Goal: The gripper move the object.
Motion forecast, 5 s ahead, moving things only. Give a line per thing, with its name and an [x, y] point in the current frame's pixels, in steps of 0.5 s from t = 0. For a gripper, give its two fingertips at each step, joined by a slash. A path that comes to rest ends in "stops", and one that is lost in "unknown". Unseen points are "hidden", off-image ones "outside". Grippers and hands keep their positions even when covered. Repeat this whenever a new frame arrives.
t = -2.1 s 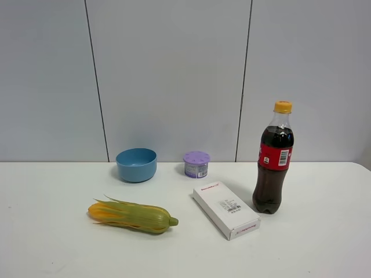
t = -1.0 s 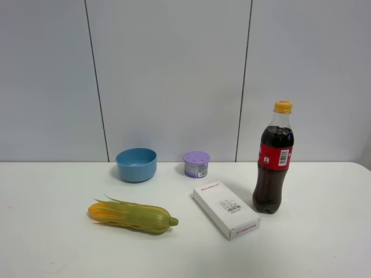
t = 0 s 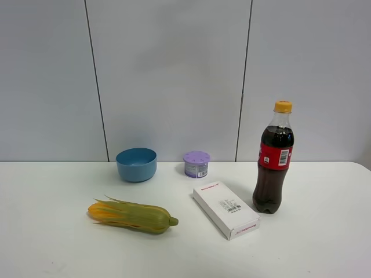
blue bowl: [136, 165] [136, 165] [136, 165] [136, 165] [136, 165] [136, 165] [136, 165] [137, 165] [139, 164] [143, 164] [144, 167]
black robot gripper: outside [114, 82]/[163, 76] [112, 132]/[150, 118] [116, 151]/[144, 135] [117, 165]/[141, 149] [117, 171]/[140, 153] [119, 172]/[141, 155] [123, 177]/[142, 158] [127, 182]/[142, 162] [130, 182]/[145, 162] [133, 177]/[147, 158]

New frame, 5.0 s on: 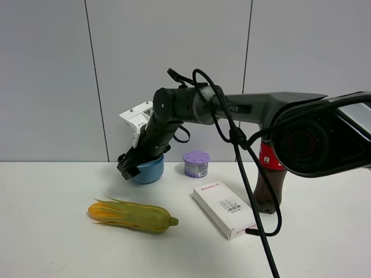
blue bowl: [144, 167] [144, 167] [144, 167] [147, 165] [153, 166] [160, 164] [164, 145] [160, 91] [186, 19] [238, 10] [300, 101]
black robot gripper: [133, 177]/[147, 158] [134, 178]/[147, 159] [136, 181]/[147, 165] [141, 185]/[147, 173] [142, 182]/[147, 175] [144, 178]/[148, 173] [148, 160]/[152, 156] [141, 107]/[146, 103] [143, 44]/[148, 39] outside [262, 117]/[269, 111]

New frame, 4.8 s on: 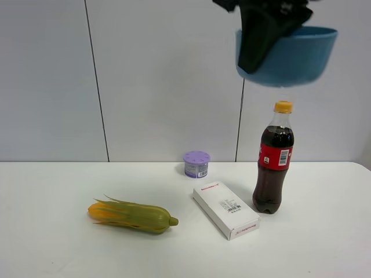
blue bowl: [286, 56] [321, 167] [335, 223] [323, 233] [314, 240] [310, 244] [305, 248] [303, 251] stops
black robot gripper: [249, 73]/[256, 67] [282, 183]/[290, 177] [293, 227]/[300, 221] [283, 238]/[290, 232] [273, 241]/[282, 235] [263, 232]/[277, 228] [253, 223]/[271, 220] [252, 186]/[278, 182] outside outside outside

